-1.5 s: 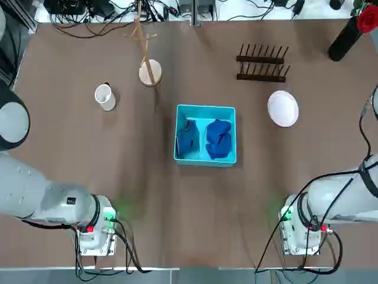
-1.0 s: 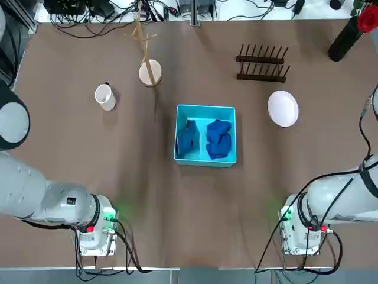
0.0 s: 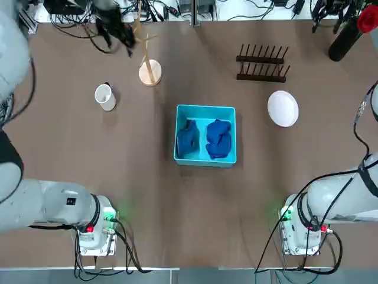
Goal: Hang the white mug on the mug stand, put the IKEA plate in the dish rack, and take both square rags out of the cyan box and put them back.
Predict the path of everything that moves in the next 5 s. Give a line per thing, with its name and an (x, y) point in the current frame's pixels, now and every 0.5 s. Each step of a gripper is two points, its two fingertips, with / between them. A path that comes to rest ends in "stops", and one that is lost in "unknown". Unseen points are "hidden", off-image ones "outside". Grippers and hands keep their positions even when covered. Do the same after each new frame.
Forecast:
white mug: (105, 97) (105, 97) (105, 97) (105, 97) (105, 97) (105, 97) (106, 96) (106, 78) (105, 56) (107, 43) (111, 33)
white plate: (283, 109) (283, 109) (283, 109) (283, 109) (283, 109) (283, 109) (283, 108) (286, 101) (290, 91) (298, 72) (308, 50)
left gripper: (110, 49)/(131, 56) (105, 53)/(125, 57) (100, 57)/(119, 58) (94, 66)/(112, 64) (89, 81)/(105, 80) (93, 95)/(102, 94) (97, 95)/(100, 95) (97, 77)/(99, 76) (95, 55)/(98, 54) (98, 43)/(101, 41) (102, 33)/(105, 31)
right gripper: (313, 32)/(334, 33) (307, 57)/(325, 57) (300, 82)/(317, 81) (295, 97)/(310, 96) (293, 100)/(306, 99) (292, 102)/(302, 102) (293, 103)/(297, 104) (298, 95)/(301, 96) (304, 85)/(307, 86) (306, 59)/(309, 60) (308, 28)/(311, 30)

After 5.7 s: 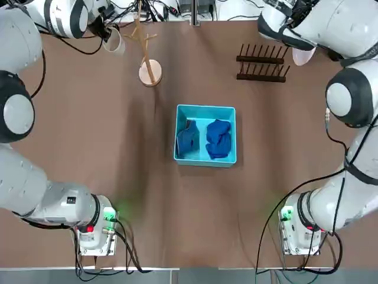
white mug: (114, 41) (122, 47) (128, 50) (133, 47) (132, 49) hidden hidden (133, 51) stops
white plate: (305, 44) (296, 45) (293, 46) (291, 46) (290, 47) (288, 49) (287, 52) (285, 56) stops
dull blue square rag: (187, 139) (187, 139) (187, 139) (187, 139) (187, 139) (187, 139) (187, 139) (187, 139) (187, 140) (184, 130) (180, 120)
left gripper: (106, 41)/(109, 38) (114, 46)/(118, 43) (121, 49)/(125, 46) (124, 49)/(133, 44) (108, 44)/(125, 48) (126, 67)/(145, 74) (153, 96)/(171, 104) (179, 125)/(194, 133) (184, 144)/(201, 150) (183, 127)/(194, 131) (183, 110)/(187, 112)
right gripper: (302, 26)/(305, 27) (294, 29)/(297, 30) (290, 31)/(293, 32) (287, 32)/(291, 33) (286, 33)/(289, 35) (284, 35)/(288, 37) (283, 38)/(287, 39) (282, 41)/(286, 43) (282, 43)/(286, 44) (279, 41)/(289, 43) (276, 39)/(291, 41)

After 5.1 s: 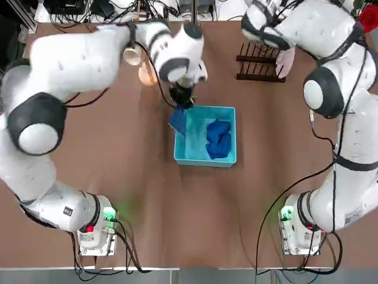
dull blue square rag: (180, 118) (144, 90) (123, 99) (106, 108) (86, 116) (66, 119) (86, 113) (111, 111) (123, 114) (107, 117) (78, 124)
bright blue square rag: (219, 139) (219, 139) (219, 139) (219, 139) (219, 139) (219, 139) (219, 139) (219, 140) (219, 140) (227, 117) (245, 94)
left gripper: (182, 107)/(186, 108) (145, 78)/(149, 79) (123, 89)/(126, 89) (105, 101)/(109, 100) (86, 110)/(90, 110) (68, 115)/(71, 114) (87, 109)/(91, 108) (113, 108)/(117, 106) (125, 110)/(128, 109) (108, 112)/(112, 111) (78, 118)/(82, 117)
right gripper: (276, 38)/(292, 41) (289, 20)/(311, 18) (302, 18)/(324, 17) (287, 33)/(308, 34) (255, 63)/(274, 67) (228, 97)/(247, 100) (215, 119)/(230, 123) (211, 134)/(221, 138) (214, 131)/(219, 133) (228, 103)/(232, 104) (249, 78)/(253, 79)

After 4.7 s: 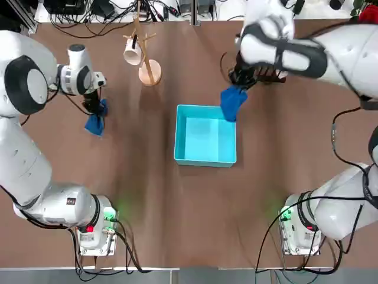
dull blue square rag: (96, 119) (66, 127) (63, 120) (79, 104) (105, 94) (139, 92) (174, 102) (185, 123) (187, 135) stops
bright blue square rag: (233, 102) (253, 88) (262, 101) (285, 105) (296, 106) (287, 105) (272, 105) (263, 105) (263, 99) (251, 108) (237, 121)
left gripper: (97, 114)/(100, 112) (66, 121)/(70, 120) (62, 112)/(66, 111) (79, 95)/(83, 94) (105, 83)/(109, 82) (138, 79)/(142, 79) (172, 89)/(175, 88) (184, 111)/(187, 111) (180, 115)/(191, 115) outside outside
right gripper: (237, 87)/(241, 88) (257, 72)/(260, 73) (266, 88)/(270, 89) (295, 97)/(297, 99) (304, 99)/(307, 101) (290, 95)/(292, 97) (272, 95)/(275, 97) (266, 93)/(269, 95) (267, 85)/(271, 86) (255, 94)/(258, 95) (238, 107)/(242, 108)

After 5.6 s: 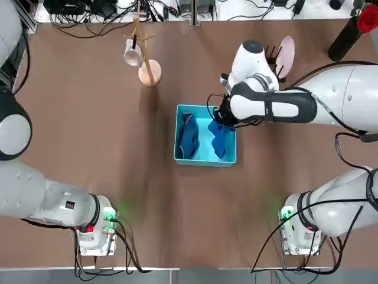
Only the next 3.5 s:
right gripper: (219, 122)/(223, 124) (219, 117)/(234, 122) (253, 60)/(271, 63) (304, 18)/(325, 21) outside outside outside outside

